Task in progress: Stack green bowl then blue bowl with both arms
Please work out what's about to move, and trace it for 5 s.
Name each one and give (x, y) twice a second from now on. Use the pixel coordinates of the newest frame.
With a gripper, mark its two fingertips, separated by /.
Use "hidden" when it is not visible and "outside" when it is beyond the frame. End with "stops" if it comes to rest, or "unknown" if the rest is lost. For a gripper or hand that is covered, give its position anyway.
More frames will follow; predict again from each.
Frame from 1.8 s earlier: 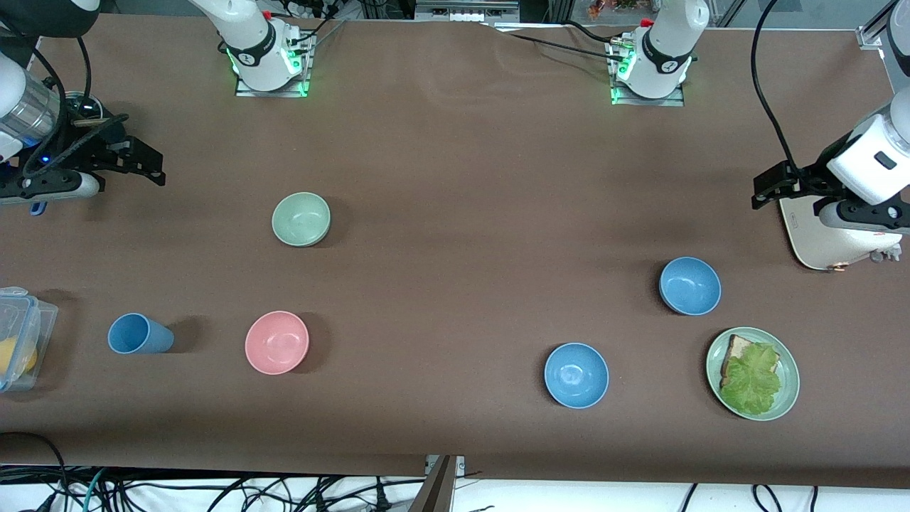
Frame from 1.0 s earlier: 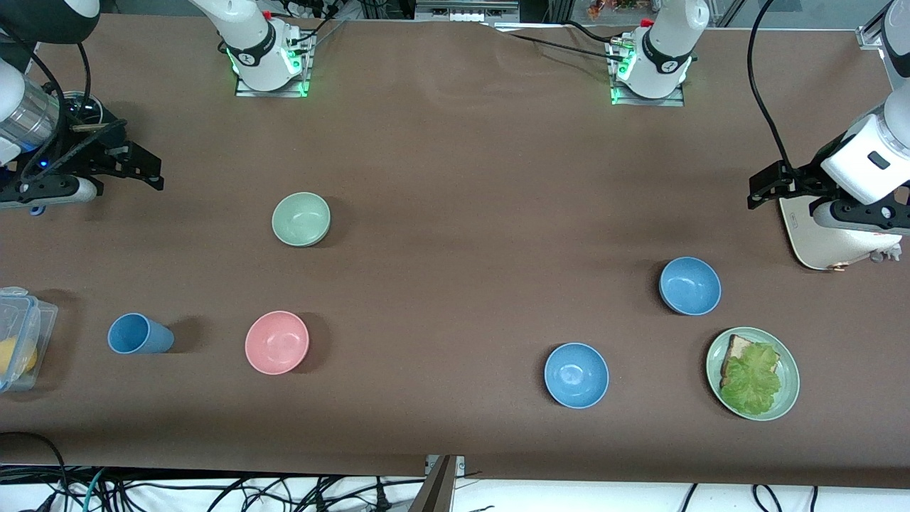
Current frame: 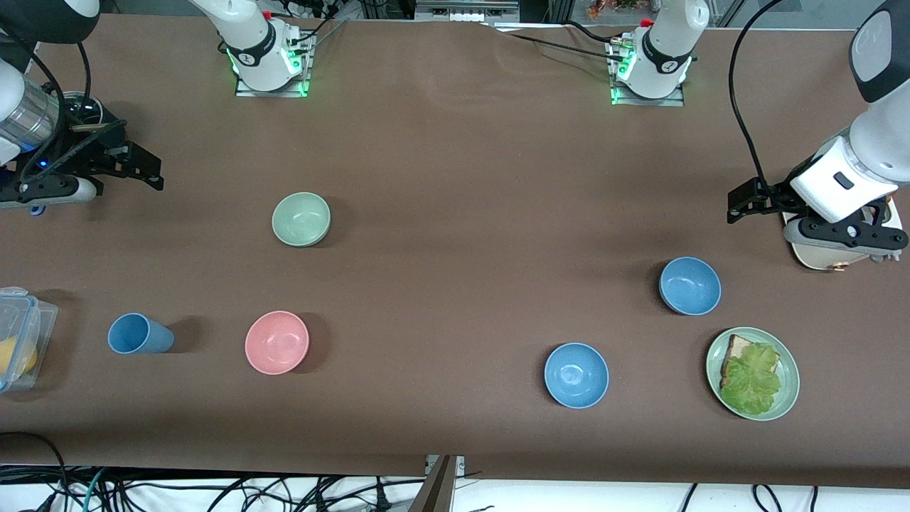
green bowl: (301, 219) (301, 219) (301, 219) (301, 219) (301, 219) (301, 219) (301, 219) (301, 219) (301, 219) (301, 219) (343, 219)
robot's left gripper: (731, 218)/(786, 226) (731, 216)/(787, 224) (739, 217)/(795, 224) (756, 219)/(812, 225) stops
robot's right gripper: (104, 190)/(159, 186) (104, 190)/(159, 186) (104, 190)/(159, 186) (104, 190)/(159, 186) (104, 190)/(159, 186) (145, 210)/(194, 205) (164, 210)/(210, 205) (223, 233)/(263, 226) (250, 237)/(286, 230) (263, 230)/(291, 225) (287, 227)/(291, 226)

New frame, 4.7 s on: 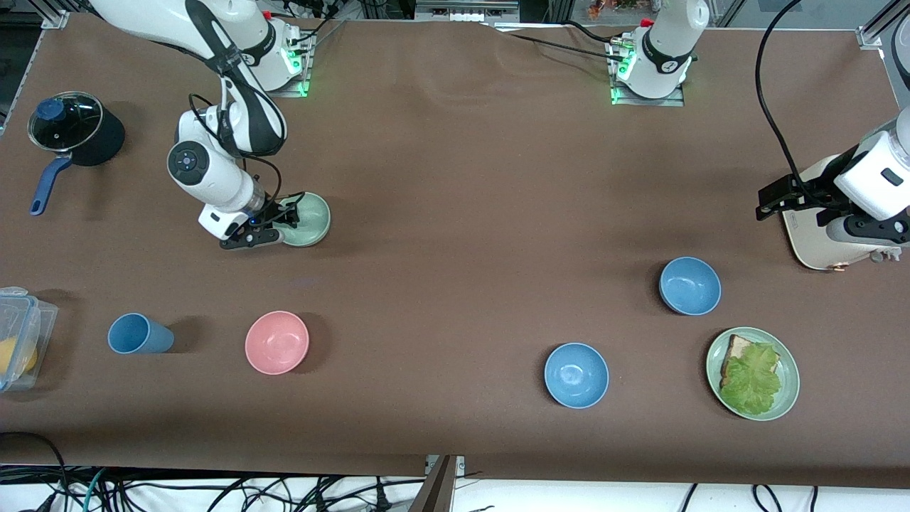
green bowl: (301, 219) (369, 220) (437, 220) (497, 234) stops
robot's left gripper: (760, 214)/(816, 219) (760, 214)/(816, 219) (761, 214)/(817, 219) (760, 213)/(816, 218) (760, 211)/(816, 216) (760, 210)/(815, 215) (762, 210)/(818, 214) (779, 221)/(829, 220) (768, 257)/(811, 252) (694, 273)/(731, 275) (701, 276)/(715, 277)
robot's right gripper: (273, 228)/(294, 224) (295, 230)/(297, 230) (403, 226)/(404, 225) (469, 235)/(471, 235) (463, 245)/(475, 244) (390, 261)/(431, 266) (280, 263)/(326, 268) (160, 219)/(213, 224) (114, 206)/(168, 210) (121, 199)/(174, 202) (119, 197)/(172, 200)

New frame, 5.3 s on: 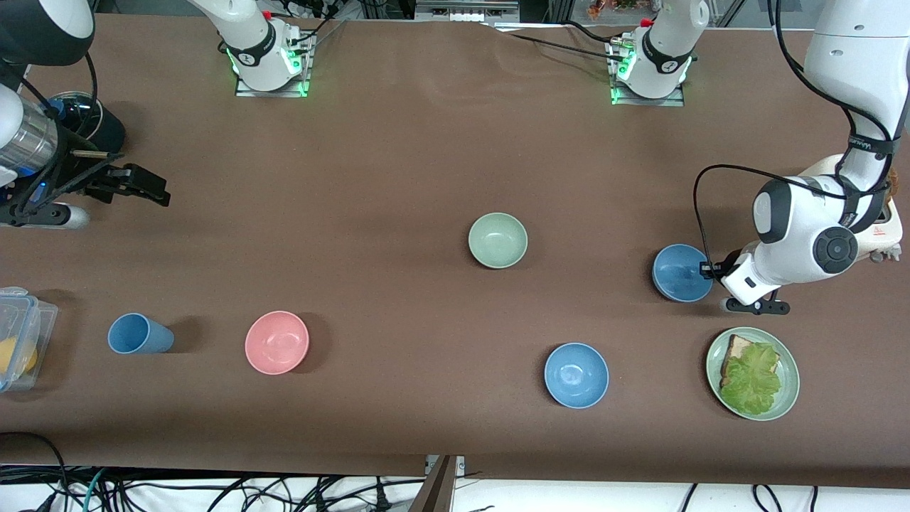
blue bowl: (682, 273) (615, 256) (548, 240) (502, 233) stops
robot's left gripper: (707, 274)/(709, 275) (705, 274)/(706, 274) (595, 236)/(597, 236) (518, 227)/(520, 227) (519, 230)/(523, 229) (517, 230)/(541, 225) (550, 220)/(595, 209) (563, 176)/(614, 168) (625, 166)/(679, 168) (740, 174)/(796, 179) (730, 176)/(786, 182)

